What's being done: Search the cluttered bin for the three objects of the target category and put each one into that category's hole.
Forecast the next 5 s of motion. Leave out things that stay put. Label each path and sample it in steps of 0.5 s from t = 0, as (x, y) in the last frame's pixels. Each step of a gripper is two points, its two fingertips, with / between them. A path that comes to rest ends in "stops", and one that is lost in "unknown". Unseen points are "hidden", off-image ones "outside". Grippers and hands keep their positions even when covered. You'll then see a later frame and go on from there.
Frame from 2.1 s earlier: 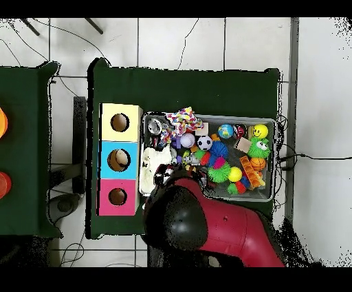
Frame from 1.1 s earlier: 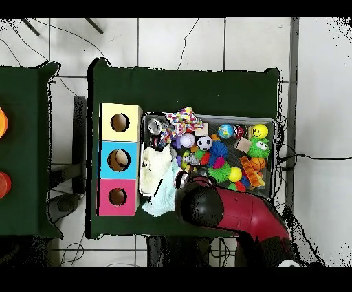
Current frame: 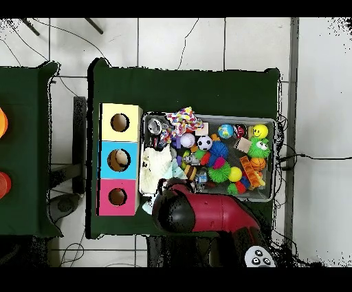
gripper: (179, 178)/(179, 178) (179, 177)/(179, 177) (193, 180)/(193, 180) (193, 180)/(193, 180) (189, 180)/(189, 180) (188, 178)/(188, 178) (188, 177)/(188, 177) (194, 173)/(194, 173) (192, 174)/(192, 174) (192, 175)/(192, 175) (198, 180)/(198, 180)

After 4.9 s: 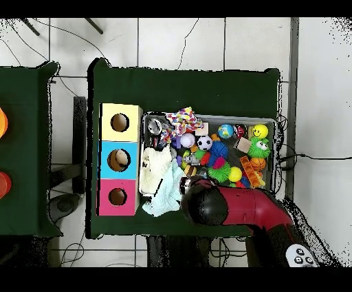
gripper: (197, 179)/(197, 179) (200, 182)/(200, 182) (204, 176)/(204, 176) (194, 172)/(194, 172) (187, 172)/(187, 172) (191, 170)/(191, 170) (195, 167)/(195, 167) (195, 161)/(195, 161) (196, 156)/(196, 156) (197, 155)/(197, 155) (198, 153)/(198, 153)

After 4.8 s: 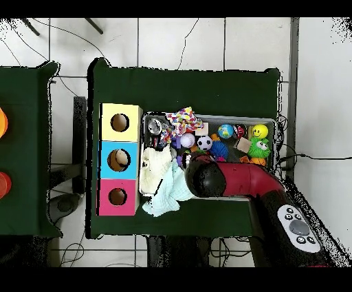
gripper: (197, 153)/(197, 153) (200, 153)/(200, 153) (205, 154)/(205, 154) (205, 154)/(205, 154) (203, 151)/(203, 151) (201, 150)/(201, 150) (204, 148)/(204, 148) (216, 146)/(216, 146) (231, 155)/(231, 155) (217, 162)/(217, 162) (208, 166)/(208, 166)

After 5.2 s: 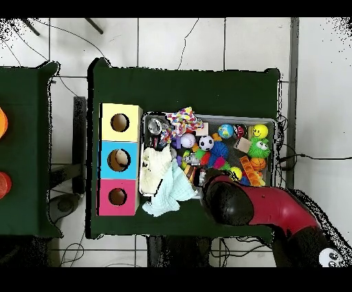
gripper: (207, 168)/(207, 168) (212, 167)/(212, 167) (219, 168)/(219, 168) (227, 165)/(227, 165) (243, 157)/(243, 157) (244, 151)/(255, 153) (246, 151)/(257, 153) (246, 150)/(257, 151) (238, 151)/(249, 152) (233, 152)/(243, 153) (232, 152)/(242, 153)

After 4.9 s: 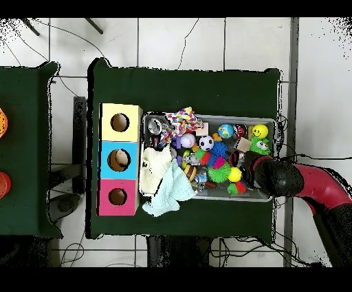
gripper: (232, 152)/(241, 153) (235, 152)/(245, 153) (244, 150)/(255, 151) (245, 147)/(257, 146) (244, 146)/(256, 144) (252, 139)/(264, 137) (256, 137)/(268, 135) (253, 136)/(265, 134) (239, 152)/(248, 147) (226, 158)/(231, 149) (215, 153)/(220, 143)

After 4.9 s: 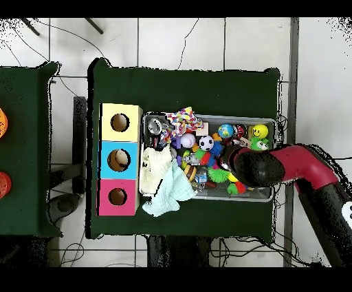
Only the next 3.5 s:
gripper: (217, 153)/(221, 143) (220, 155)/(225, 144) (237, 156)/(243, 146) (242, 156)/(251, 148) (244, 159)/(253, 153) (242, 170)/(251, 164) (235, 176)/(244, 171) (236, 180)/(244, 175)

